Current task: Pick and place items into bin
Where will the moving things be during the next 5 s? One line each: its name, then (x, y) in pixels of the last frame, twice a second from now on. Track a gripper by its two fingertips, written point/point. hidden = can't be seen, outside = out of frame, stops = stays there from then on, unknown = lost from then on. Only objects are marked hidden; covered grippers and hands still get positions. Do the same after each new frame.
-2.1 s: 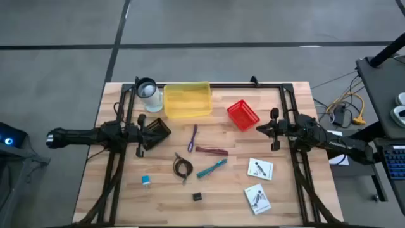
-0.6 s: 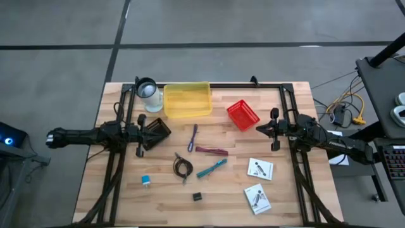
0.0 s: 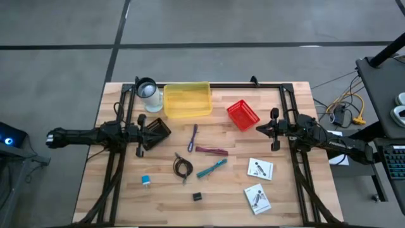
robot's left gripper: (162, 137)/(162, 137) (162, 137)/(162, 137) (162, 137)/(162, 137) (162, 137)/(162, 137) (162, 137)/(162, 137) (162, 137)/(162, 137) (162, 137)/(162, 137) (162, 137)/(162, 137) (162, 137)/(162, 137) (162, 136)/(162, 136) (157, 129)/(157, 130)
robot's right gripper: (255, 129)/(255, 129) (255, 129)/(255, 129) (255, 129)/(255, 129) (255, 129)/(255, 129) (255, 129)/(255, 129) (255, 129)/(255, 129) (255, 129)/(255, 129) (255, 129)/(255, 129) (255, 129)/(255, 129) (256, 127)/(256, 127) (264, 117)/(264, 116)

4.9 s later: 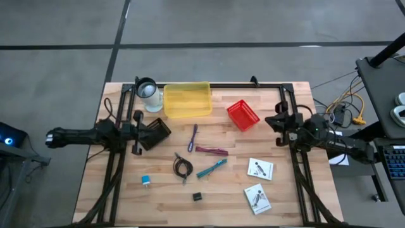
robot's left gripper: (159, 131)/(158, 131) (160, 125)/(160, 132) (160, 123)/(159, 130) (164, 123)/(163, 131) stops
robot's right gripper: (264, 118)/(264, 118) (254, 120)/(255, 113) (245, 120)/(244, 111) (242, 134)/(239, 124) (230, 143)/(227, 134) (234, 154)/(233, 146) (256, 173)/(256, 165) (257, 178)/(257, 170) (254, 182)/(254, 173) (254, 182)/(254, 174) (256, 184)/(256, 177)

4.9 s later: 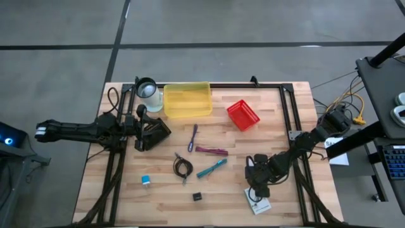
white product box: (260, 169) (260, 169) (259, 169) (254, 166) (244, 158) (237, 142) (238, 127) (243, 115) (247, 110) stops
robot's right gripper: (255, 184)/(255, 176) (255, 182)/(255, 176) (256, 179)/(256, 177) (254, 179)/(254, 179) (245, 172)/(245, 172) (232, 151)/(232, 151) (229, 131)/(229, 131) (232, 116)/(232, 116) (236, 108)/(236, 107) (237, 109)/(237, 109) (238, 112)/(238, 112)

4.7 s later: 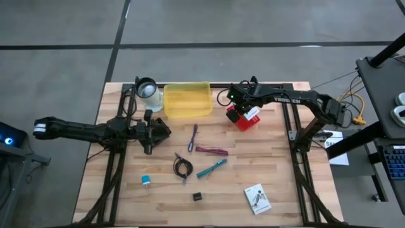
white product box: (248, 111) (247, 113) (245, 115) stops
robot's right gripper: (238, 110)/(238, 110) (237, 112)/(237, 112) (235, 112)/(237, 111) (237, 124)/(239, 122) (242, 156)/(244, 154) (256, 186)/(259, 179) (261, 194)/(267, 189) (259, 195)/(266, 190) (263, 197)/(269, 194) (262, 199)/(267, 195) (261, 199)/(266, 196)

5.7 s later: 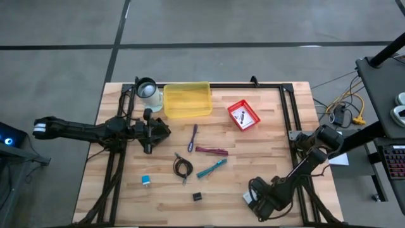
white product box: (257, 198) (250, 181) (243, 154) (242, 126) (243, 115) stops
robot's right gripper: (263, 196)/(263, 196) (255, 182)/(255, 182) (245, 150)/(245, 149) (246, 122)/(246, 122) (247, 110)/(247, 110) (245, 108)/(245, 108) (246, 110)/(247, 109) (248, 112)/(250, 110) (229, 124)/(230, 121) (218, 165)/(217, 161) (218, 173)/(213, 163)

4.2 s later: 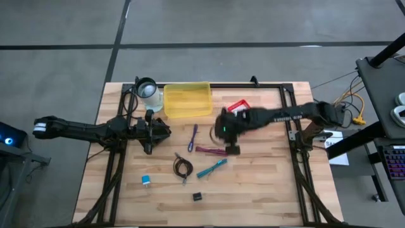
teal cable tie bundle: (212, 168) (212, 168) (212, 168) (212, 168) (212, 168) (212, 167) (203, 147) (192, 123) (192, 99) (192, 94) (195, 98)
robot's right gripper: (222, 140)/(222, 137) (218, 171)/(216, 164) (217, 171)/(212, 163) (216, 165)/(212, 158) (219, 168)/(215, 161) (219, 166)/(217, 163) (211, 162)/(211, 161) (199, 128)/(199, 128) (198, 97)/(198, 96) stops

